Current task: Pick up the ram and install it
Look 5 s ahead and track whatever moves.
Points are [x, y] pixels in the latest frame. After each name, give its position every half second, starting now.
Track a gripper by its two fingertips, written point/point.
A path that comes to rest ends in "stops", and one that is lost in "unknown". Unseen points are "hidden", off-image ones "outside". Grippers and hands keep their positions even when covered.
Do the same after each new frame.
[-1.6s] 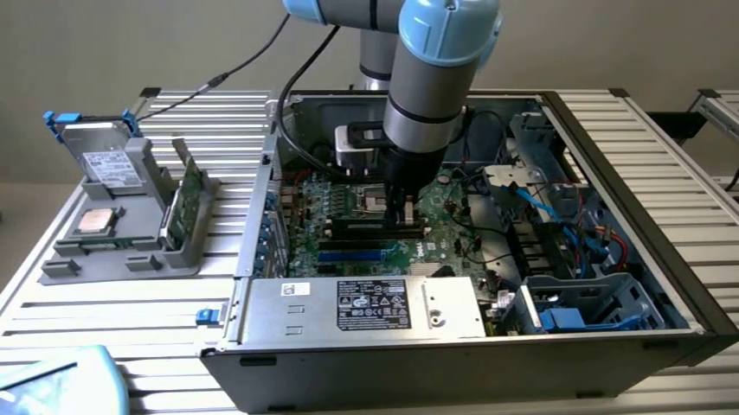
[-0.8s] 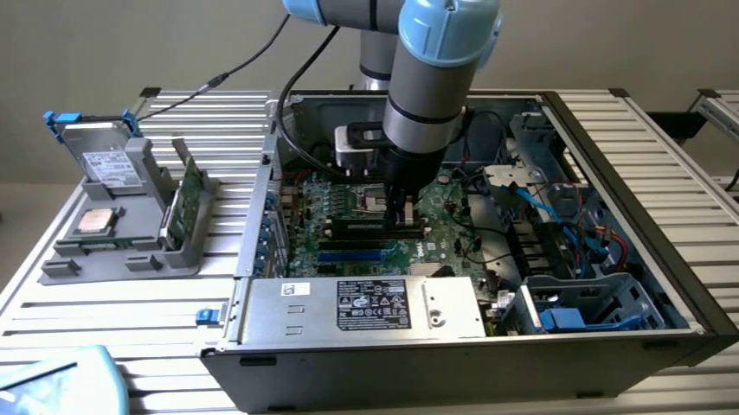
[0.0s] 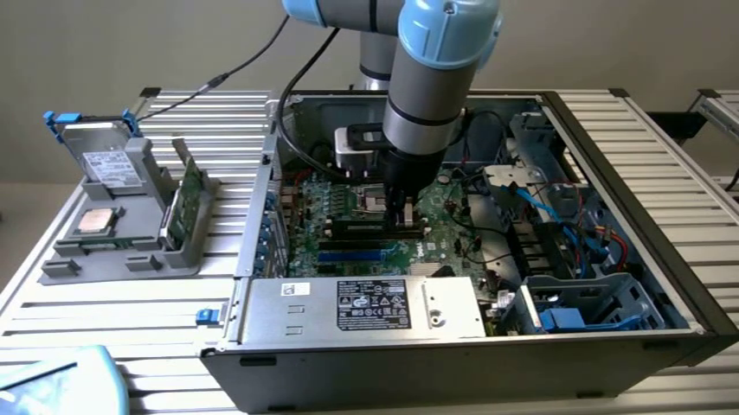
gripper: [390, 225]/[391, 227] [390, 226]/[391, 228] [390, 226]/[391, 228] [390, 227]/[391, 229] [390, 227]/[391, 229] [390, 227]/[391, 229] [390, 225]/[391, 231] [389, 218]/[392, 237] [389, 212]/[393, 239] [389, 202]/[393, 229] [388, 199]/[392, 226]

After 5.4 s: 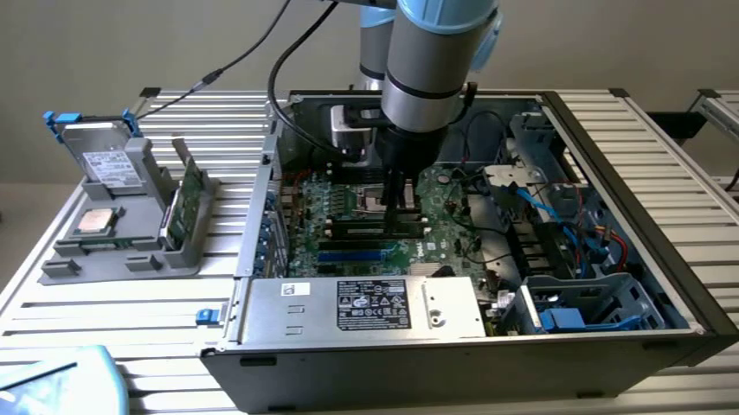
gripper: [388, 202]/[392, 224] [389, 209]/[390, 217] [390, 213]/[390, 213] [390, 213]/[390, 213] [390, 213]/[390, 213] [391, 213]/[391, 213] [399, 213]/[399, 213] [404, 215]/[404, 215] stops

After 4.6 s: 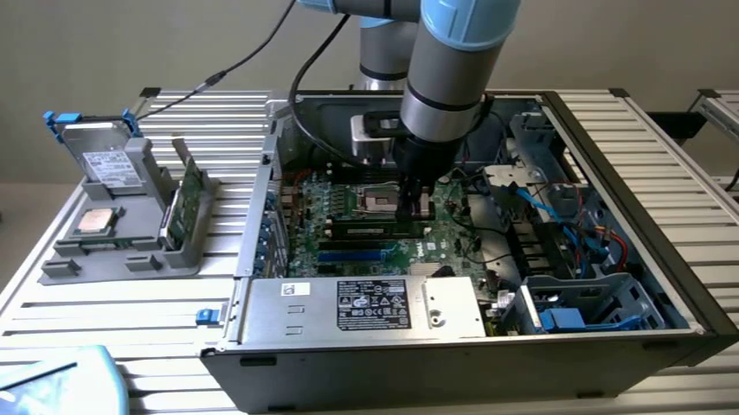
gripper: [403, 218]/[404, 218] [404, 218]/[404, 218] [404, 219]/[404, 219] [404, 220]/[404, 220] [404, 222]/[404, 222] [404, 222]/[404, 222] [404, 223]/[404, 223] [404, 221]/[404, 222] [400, 221]/[400, 221] [395, 220]/[395, 221] [388, 220]/[388, 220]

